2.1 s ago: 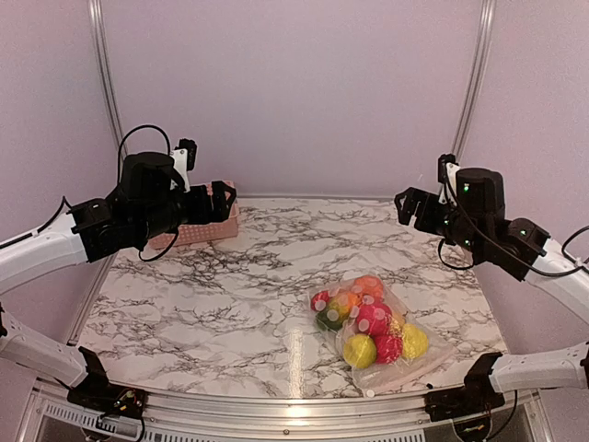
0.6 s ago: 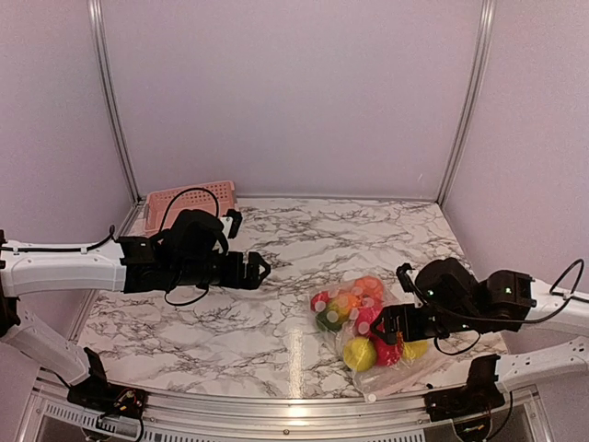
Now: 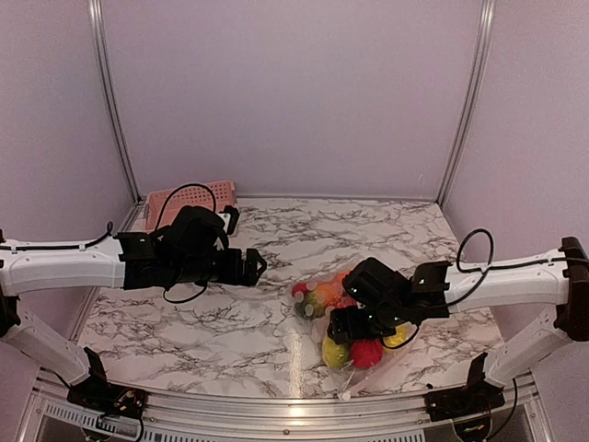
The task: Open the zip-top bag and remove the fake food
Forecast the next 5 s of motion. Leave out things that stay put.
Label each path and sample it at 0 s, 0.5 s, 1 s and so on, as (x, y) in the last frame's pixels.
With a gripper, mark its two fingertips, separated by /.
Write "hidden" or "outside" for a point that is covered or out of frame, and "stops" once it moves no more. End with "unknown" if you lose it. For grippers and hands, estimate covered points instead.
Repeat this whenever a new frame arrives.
clear zip-top bag of fake food: (354, 326) (305, 289) (299, 290) (300, 291) (302, 287) (307, 281) (309, 280) (311, 281) (311, 281) (312, 281) (316, 284)
red fake apple: (365, 352) (316, 309) (316, 311) (318, 311) (330, 306) (336, 299) stops
robot's left gripper: (229, 262)/(265, 265) (207, 278)/(239, 273) (247, 312)/(266, 303) (275, 342)/(286, 336) (308, 337)/(308, 337) (321, 314)/(321, 314) (324, 317)/(324, 317) (326, 317)/(327, 316) (327, 316)/(327, 316) (324, 323)/(324, 322) (320, 322)/(321, 322)
robot's right gripper: (329, 333)/(363, 329) (280, 278)/(311, 281) (291, 286)/(322, 288) (316, 333)/(340, 335) (314, 330)/(335, 335) (327, 324)/(342, 332) (323, 323)/(332, 331) (323, 323)/(329, 330) (324, 324)/(326, 327) (330, 329)/(331, 330) (344, 322)/(344, 323)

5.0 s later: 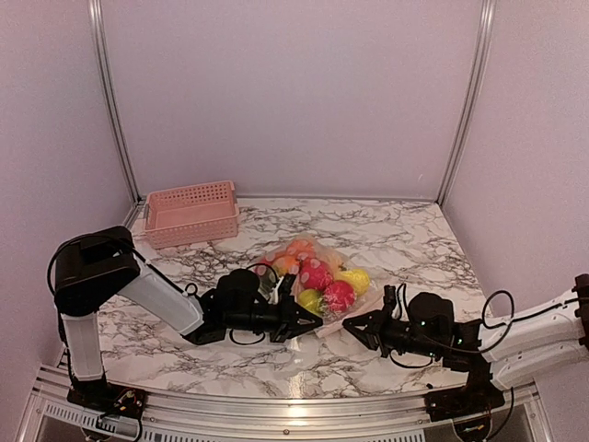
clear zip-top bag of fake food: (317, 284) (324, 280) (320, 272) (324, 268) (336, 267) (347, 265) (348, 254) (340, 254) (333, 256) (331, 257) (327, 259)
red fake apple: (339, 296) (335, 288) (328, 277) (330, 265) (340, 254) (349, 244) (342, 241) (335, 244) (327, 249) (323, 251) (321, 252)
robot's left gripper: (320, 322)/(320, 322) (310, 316)/(310, 316) (303, 304)/(303, 304) (302, 281)/(303, 281) (301, 261)/(301, 261) (321, 251)/(321, 251) (318, 279)/(327, 274) (271, 217)/(291, 215) (278, 231)/(300, 237) (286, 232)/(303, 238) (296, 232)/(296, 232)
robot's right gripper: (345, 321)/(346, 322) (358, 304)/(359, 305) (362, 282)/(363, 283) (368, 239)/(369, 240) (367, 206)/(369, 207) (373, 190)/(374, 191) (360, 182)/(361, 182) (345, 182)/(346, 183) (333, 185)/(334, 186) (330, 185)/(331, 186) (322, 190)/(323, 190)

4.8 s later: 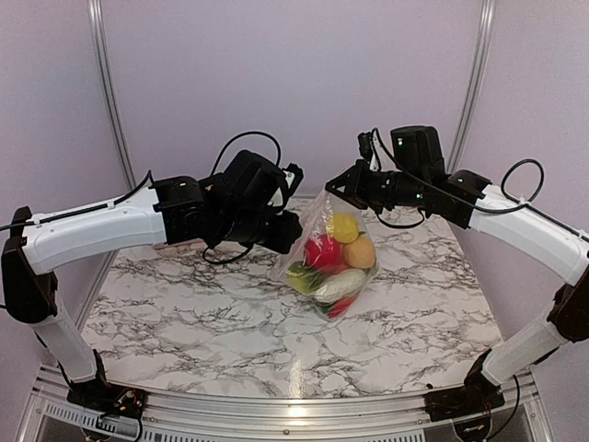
clear zip-top bag of fake food: (329, 258) (321, 260) (317, 261) (316, 262) (317, 261) (334, 255) (352, 249) (355, 252) (346, 262) (341, 267) (341, 268)
red fake apple: (322, 252) (320, 251) (320, 250) (318, 252) (319, 251) (338, 246) (357, 242) (360, 245) (347, 256) (341, 261) (340, 263)
robot's left gripper: (291, 229)/(300, 233) (299, 232)/(300, 232) (308, 233)/(309, 233) (307, 236)/(307, 236) (303, 234)/(304, 234) (300, 231)/(300, 232) (332, 224)/(333, 224) (309, 268)/(315, 267) (284, 240)/(296, 232) stops
robot's right gripper: (326, 187)/(327, 188) (311, 191)/(324, 198) (311, 204)/(326, 208) (303, 213)/(318, 214) (307, 212)/(318, 211) (318, 208)/(318, 208) (365, 175)/(365, 175) (341, 215)/(341, 215) (315, 234)/(315, 234) (310, 236)/(310, 236) (308, 239)/(308, 239)

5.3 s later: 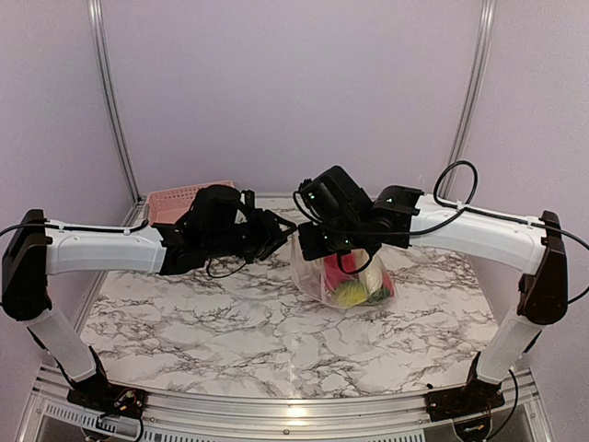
clear zip-top bag of fake food: (341, 268) (340, 270) (340, 273) (339, 274) (337, 275) (336, 277) (334, 276) (332, 278) stops
red fake apple: (340, 263) (338, 268) (337, 272) (335, 274) (334, 277) (334, 278) (332, 276) (329, 278) (329, 278) (327, 279) (325, 279)
robot's left gripper: (285, 238)/(294, 227) (287, 231)/(294, 223) (289, 228)/(291, 226) (288, 228)/(290, 226) (278, 220)/(281, 217) (268, 217)/(273, 211) (255, 228)/(265, 220) (269, 240)/(278, 232) (276, 234)/(280, 231) stops
robot's right gripper: (307, 241)/(307, 241) (305, 242)/(305, 242) (303, 249)/(303, 249) (301, 253)/(301, 253) (302, 256)/(302, 256) (305, 262)/(305, 262) (297, 255)/(297, 255) (297, 257)/(297, 257) (297, 257)/(297, 257) (295, 259)/(295, 259) (291, 261)/(291, 261)

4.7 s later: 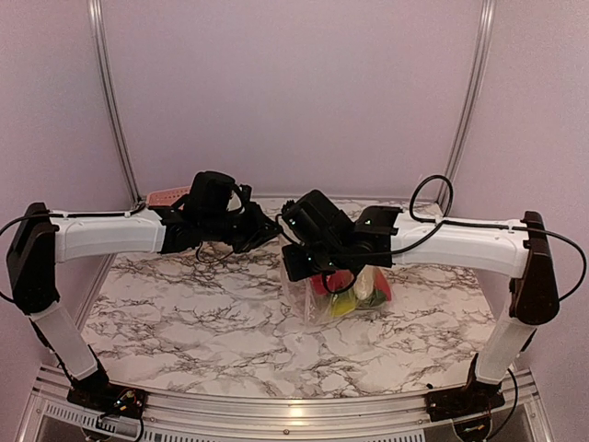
clear zip-top bag of fake food: (330, 280) (329, 280) (329, 280) (327, 284) (324, 284) stops
red fake apple: (326, 279) (324, 279) (322, 280) (310, 287) (305, 288) (303, 289) stops
robot's left gripper: (277, 231)/(279, 229) (276, 230)/(278, 228) (275, 229)/(277, 227) (258, 216)/(262, 212) (246, 228)/(253, 222) (257, 241)/(265, 234) (260, 245)/(268, 238) (263, 241)/(267, 238) (262, 241)/(264, 239) (261, 236)/(263, 234) (261, 235)/(263, 233)
robot's right gripper: (292, 261)/(292, 261) (291, 261)/(291, 261) (290, 261)/(290, 261) (294, 268)/(294, 268) (291, 267)/(291, 267) (288, 268)/(288, 268) (288, 268)/(288, 268) (288, 268)/(288, 268) (286, 270)/(286, 270) stops

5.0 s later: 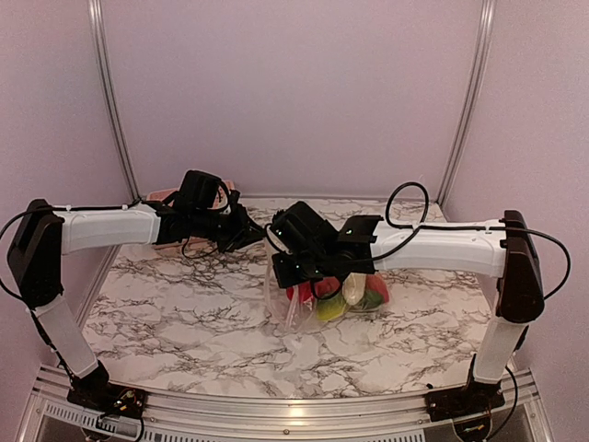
red fake apple: (299, 289) (298, 289) (298, 288) (297, 290) (294, 297) (292, 301) (289, 303) (287, 302) (281, 298) (251, 273) (214, 244)
robot's left gripper: (261, 235)/(263, 233) (236, 231)/(243, 225) (268, 262)/(273, 258) (276, 287)/(283, 282) (275, 293)/(287, 286) (273, 301)/(288, 292) (274, 305)/(295, 294) (276, 303)/(296, 294) (269, 299)/(289, 291) (249, 291)/(269, 284) (203, 258)/(224, 249)
robot's right gripper: (283, 270)/(283, 270) (281, 261)/(281, 261) (278, 256)/(278, 256) (280, 253)/(282, 252) (302, 257)/(311, 256) (307, 280)/(309, 279) (303, 292)/(305, 291) (300, 294)/(306, 292) (300, 295)/(308, 293) (300, 294)/(309, 292) (294, 278)/(305, 276)

